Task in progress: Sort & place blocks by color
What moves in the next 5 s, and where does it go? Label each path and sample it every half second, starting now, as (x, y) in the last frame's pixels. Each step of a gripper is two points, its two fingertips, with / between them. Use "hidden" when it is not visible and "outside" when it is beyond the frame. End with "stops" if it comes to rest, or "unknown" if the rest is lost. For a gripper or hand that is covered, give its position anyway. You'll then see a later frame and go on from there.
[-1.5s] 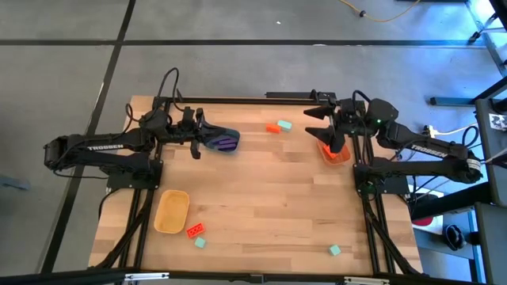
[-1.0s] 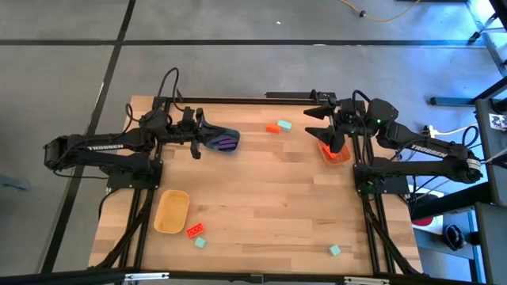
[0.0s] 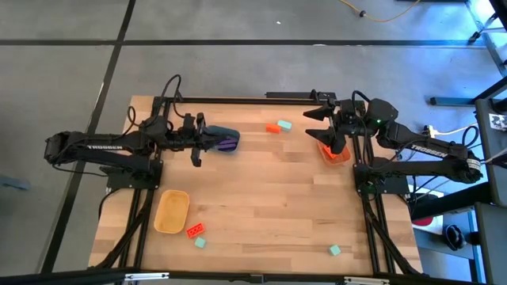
orange toy brick: (273, 128) (273, 128) (273, 128) (273, 128) (274, 128) (276, 126) (286, 138) stops
robot's right gripper: (306, 131)/(304, 114) (304, 131)/(302, 115) (271, 123)/(280, 112) (267, 131)/(277, 120) (273, 131)/(276, 126) (276, 130)/(277, 127) (290, 144)/(290, 141) stops

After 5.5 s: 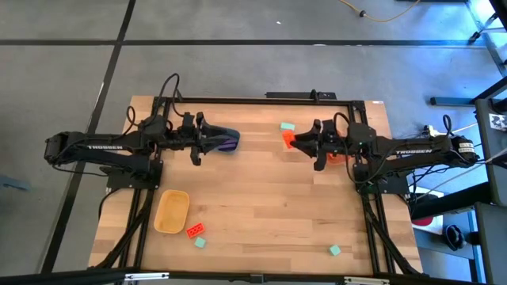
orange toy brick: (289, 139) (289, 139) (289, 139) (289, 139) (289, 141) (289, 142) (289, 141) (303, 140) (327, 143) (332, 144) (333, 144)
robot's right gripper: (291, 142)/(291, 138) (291, 142)/(291, 138) (291, 142)/(291, 138) (291, 142)/(291, 138) (291, 144)/(290, 140) (291, 145)/(290, 141) (291, 146)/(290, 142) (305, 141)/(308, 138) (332, 148)/(336, 146) (335, 146)/(339, 145) (332, 147)/(342, 144)

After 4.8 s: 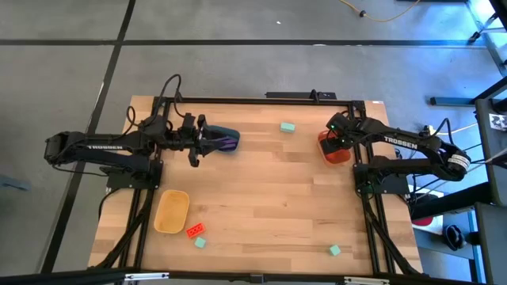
robot's left gripper: (227, 135)/(226, 142) (227, 135)/(226, 143) (227, 144)/(224, 151) (227, 133)/(226, 140) (227, 133)/(226, 140) (227, 133)/(226, 140) (228, 147)/(227, 154) (208, 194)/(208, 203) (192, 237)/(201, 245) (197, 228)/(202, 241) (203, 219)/(208, 232)
robot's right gripper: (333, 146)/(342, 144) (323, 133)/(333, 129) (304, 119)/(308, 113) (299, 120)/(301, 113) (297, 123)/(297, 115) (298, 125)/(297, 116) (298, 128)/(296, 119) (298, 128)/(296, 119) (299, 132)/(296, 123) (299, 135)/(296, 127) (297, 138)/(295, 132)

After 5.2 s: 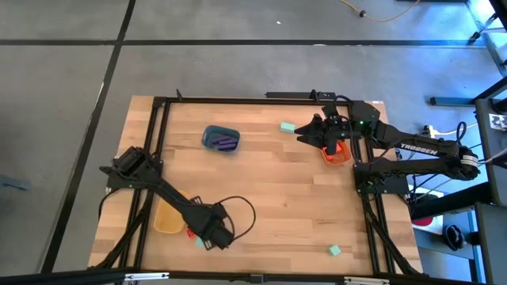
red-orange toy brick: (195, 230) (195, 231) (195, 232) hidden (237, 151) (242, 123) (247, 102) (247, 103) (248, 103) (250, 104) (281, 102)
robot's left gripper: (200, 217)/(206, 229) (196, 223)/(201, 234) (198, 225)/(201, 233) (219, 199)/(222, 205) (239, 145)/(242, 151) (244, 117)/(245, 118) (247, 97)/(248, 97) (246, 98)/(247, 98) (247, 101)/(249, 101) (248, 101)/(250, 101) (240, 92)/(242, 94)
robot's right gripper: (297, 138)/(295, 132) (297, 138)/(295, 132) (297, 139)/(295, 132) (297, 138)/(295, 130) (300, 143)/(295, 134) (274, 142)/(276, 129) (254, 125)/(264, 106) (243, 115)/(255, 97) (242, 113)/(250, 100) (247, 107)/(250, 102) (275, 105)/(278, 100)

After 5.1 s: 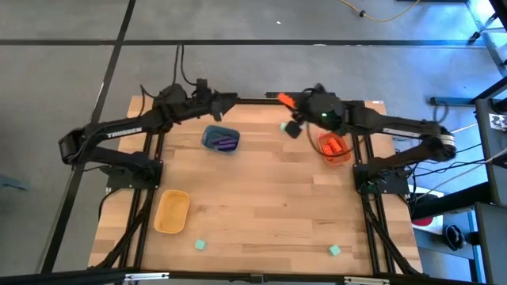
red-orange toy brick: (288, 101) (325, 121) (326, 130) (326, 140) (327, 148) stops
robot's left gripper: (238, 94)/(240, 98) (233, 127)/(235, 135) (233, 123)/(235, 132) (233, 122)/(235, 130) (233, 122)/(235, 131) (234, 128)/(235, 135) (232, 124)/(233, 132) (229, 120)/(231, 131) (226, 117)/(228, 127) stops
robot's right gripper: (286, 105)/(289, 100) (320, 126)/(324, 124) (332, 158)/(336, 157) (329, 150)/(334, 149) (324, 144)/(336, 141) (302, 122)/(304, 111) (302, 121)/(304, 110) (302, 121)/(304, 110) (287, 118)/(295, 112) (284, 132)/(290, 122) (287, 134)/(292, 125)

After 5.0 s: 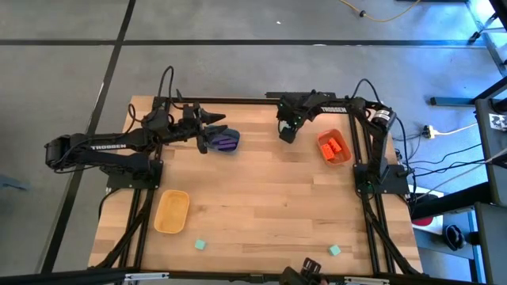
teal rectangular block: (288, 127) (291, 125) (288, 126) (285, 127) (285, 127) (284, 128) (258, 133) (257, 137) (256, 139) (249, 135) (238, 130)
robot's left gripper: (226, 116)/(228, 125) (226, 116)/(228, 126) (227, 120)/(228, 129) (228, 125)/(227, 133) (228, 125)/(227, 133) (230, 125)/(229, 133) (253, 132)/(253, 141) (256, 132)/(256, 141) (262, 137)/(261, 145) (259, 136)/(258, 141) (232, 132)/(232, 137)
robot's right gripper: (287, 134)/(292, 125) (291, 136)/(293, 131) (289, 147)/(291, 143) (283, 135)/(284, 130) (283, 135)/(284, 130) (281, 135)/(282, 130) (257, 140)/(258, 134) (257, 144)/(258, 138) (256, 148)/(256, 141) (259, 149)/(259, 141) (282, 145)/(286, 129)

